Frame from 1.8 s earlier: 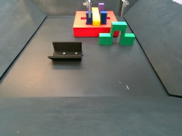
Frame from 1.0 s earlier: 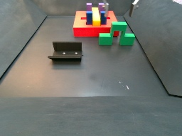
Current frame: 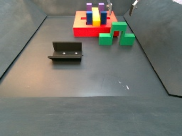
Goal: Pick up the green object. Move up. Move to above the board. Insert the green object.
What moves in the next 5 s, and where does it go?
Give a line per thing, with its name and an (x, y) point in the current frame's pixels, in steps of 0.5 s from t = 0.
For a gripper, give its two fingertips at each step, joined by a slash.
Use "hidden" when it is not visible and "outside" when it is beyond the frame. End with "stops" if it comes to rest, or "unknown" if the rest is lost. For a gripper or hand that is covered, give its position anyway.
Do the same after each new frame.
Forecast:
green arch-shaped block: (117, 34) (117, 34) (117, 34) (117, 34) (117, 34) (117, 34) (117, 34) (119, 33) (120, 34) (120, 33) (121, 25)
gripper: (109, 14)/(129, 15) (109, 17)/(128, 18) (108, 21)/(127, 22) (107, 25)/(125, 25) (107, 27)/(126, 27) (108, 29)/(126, 29) (108, 30)/(126, 30) (114, 29)/(122, 29) (116, 29)/(124, 29) (116, 28)/(124, 29) (118, 19)/(126, 20)

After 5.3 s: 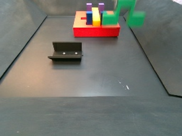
green arch-shaped block: (124, 14) hidden hidden hidden hidden hidden (89, 0) (89, 2) (94, 2) (94, 3) (95, 5)
gripper: (119, 6)/(129, 6) outside outside outside outside outside outside outside outside outside outside

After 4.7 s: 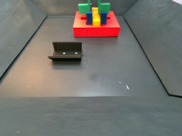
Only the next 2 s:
green arch-shaped block: (94, 5) (96, 5) (96, 8) (96, 9) (96, 10)
gripper: outside outside (92, 1)/(99, 1) (91, 3)/(98, 3) (91, 5)/(98, 4)

